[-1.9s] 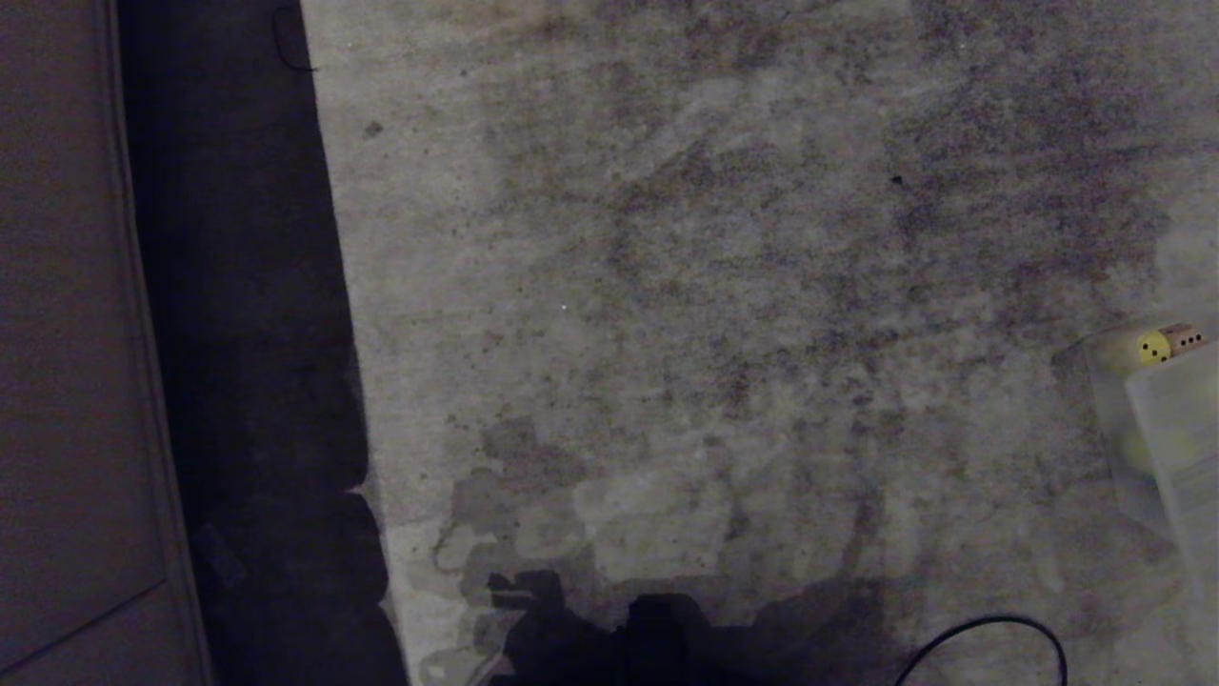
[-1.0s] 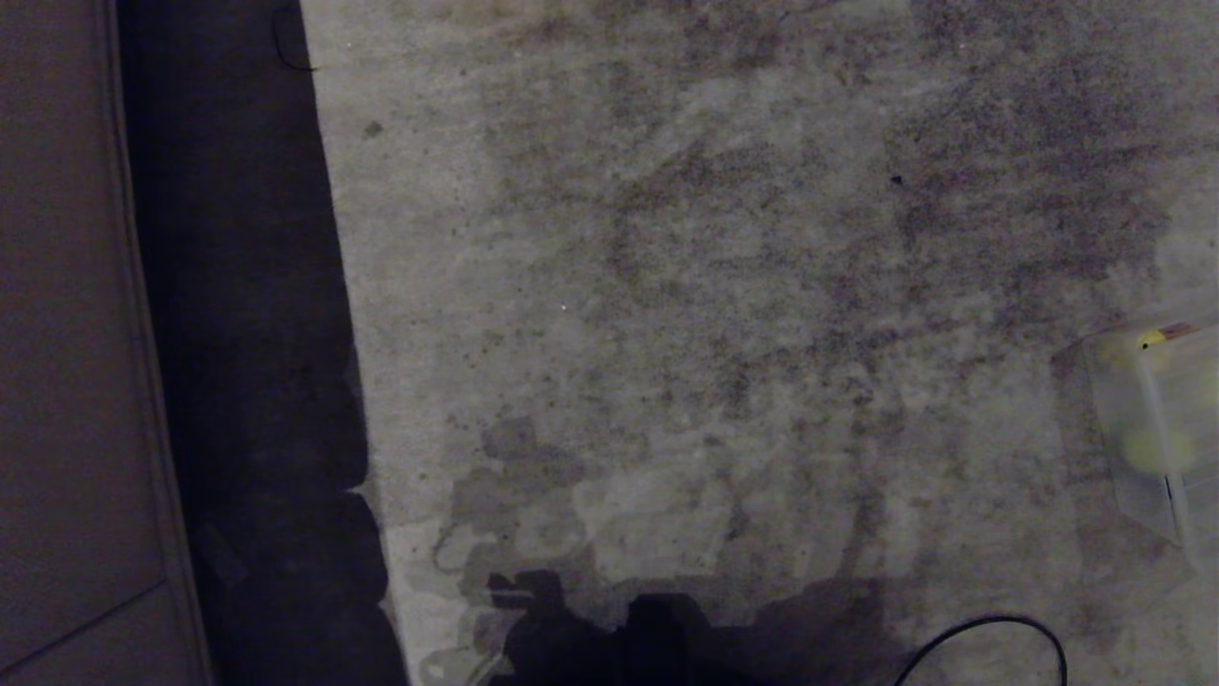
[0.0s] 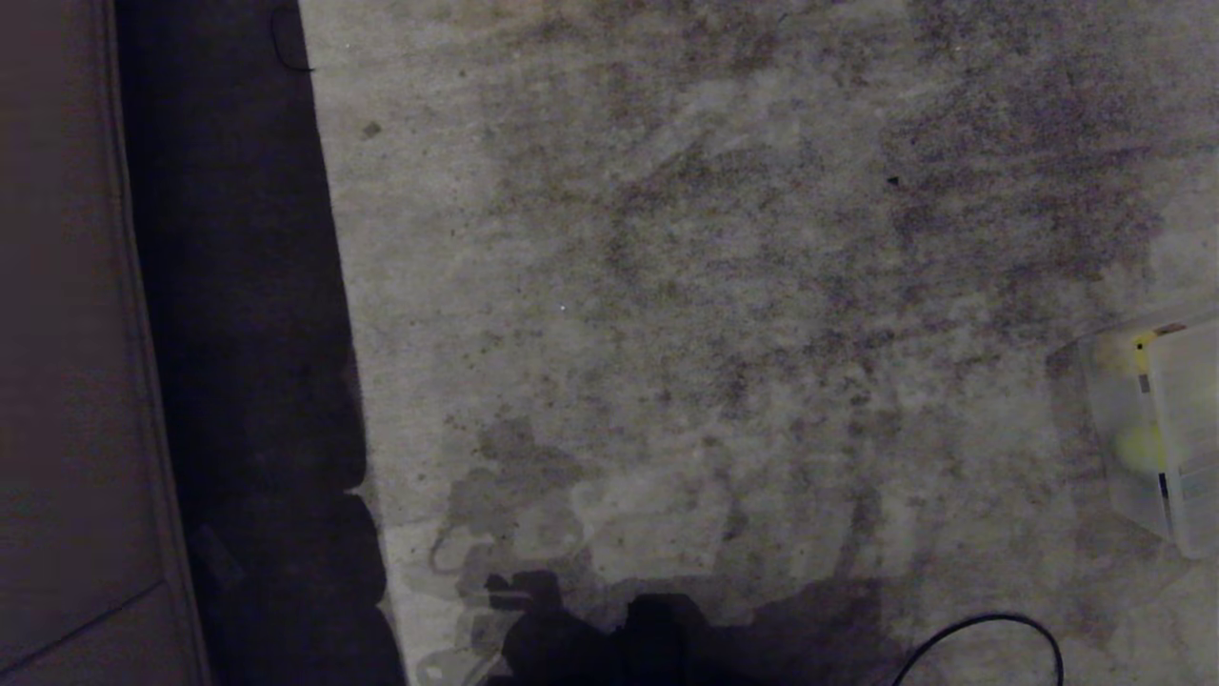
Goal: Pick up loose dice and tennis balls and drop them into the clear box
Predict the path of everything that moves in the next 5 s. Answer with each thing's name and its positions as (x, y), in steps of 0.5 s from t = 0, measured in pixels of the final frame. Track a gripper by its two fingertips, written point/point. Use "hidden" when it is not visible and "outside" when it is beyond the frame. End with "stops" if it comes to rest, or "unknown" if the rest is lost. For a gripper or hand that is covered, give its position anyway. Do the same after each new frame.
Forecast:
right gripper: outside outside outside outside outside (1187, 454)/(1200, 446) (1090, 575)/(1095, 566) outside outside outside outside

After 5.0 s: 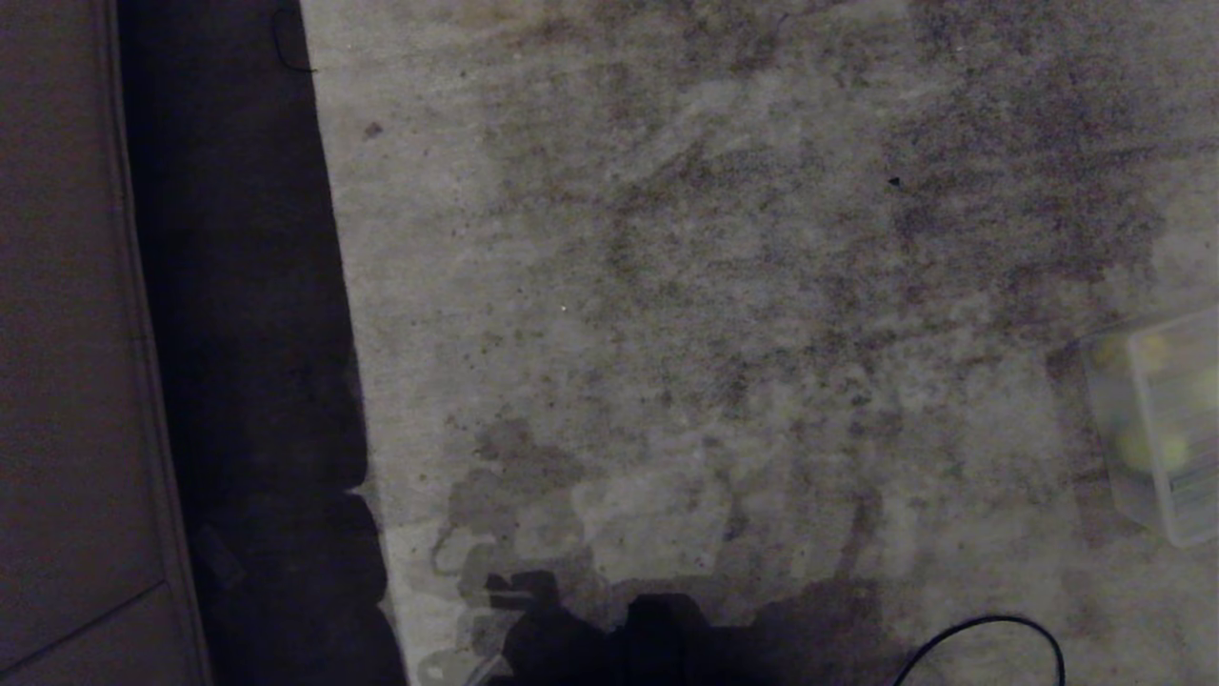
clear plastic lid: (1181, 419) (1168, 428) (1156, 437) (1134, 455) (1110, 474) (1085, 493) (1065, 514) (1053, 536) (1041, 560) (1032, 584) (1026, 608)

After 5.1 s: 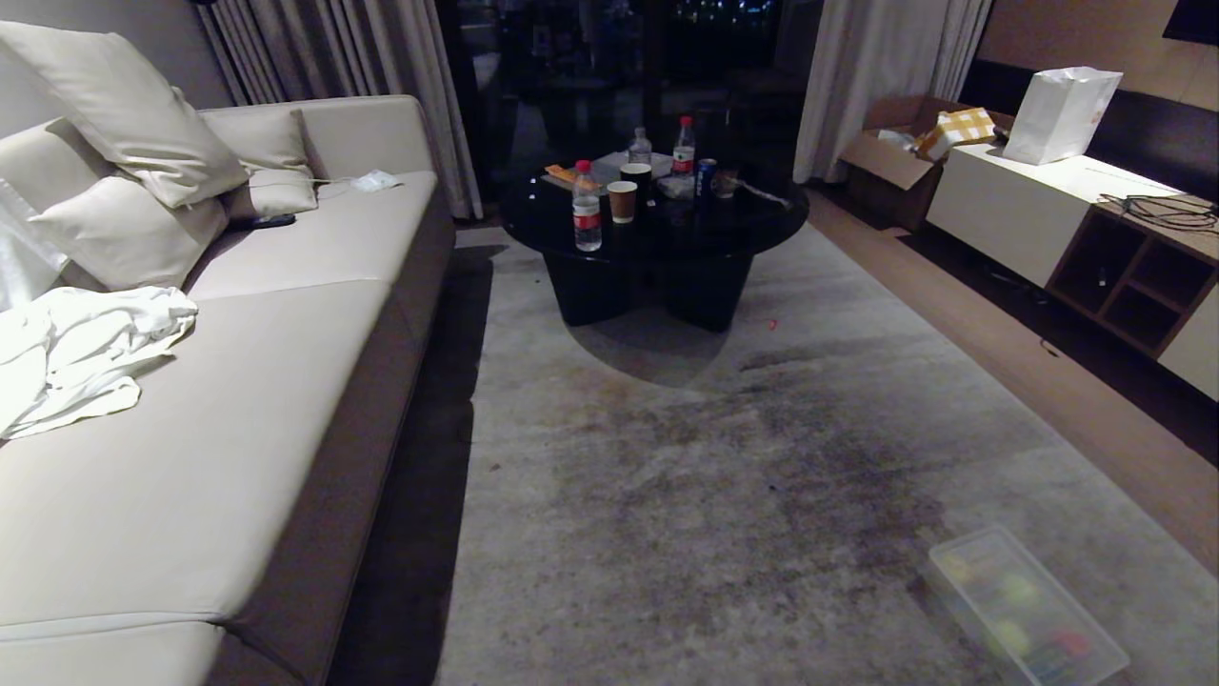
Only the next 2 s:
clear plastic lid: (1025, 612) (1019, 631) stops

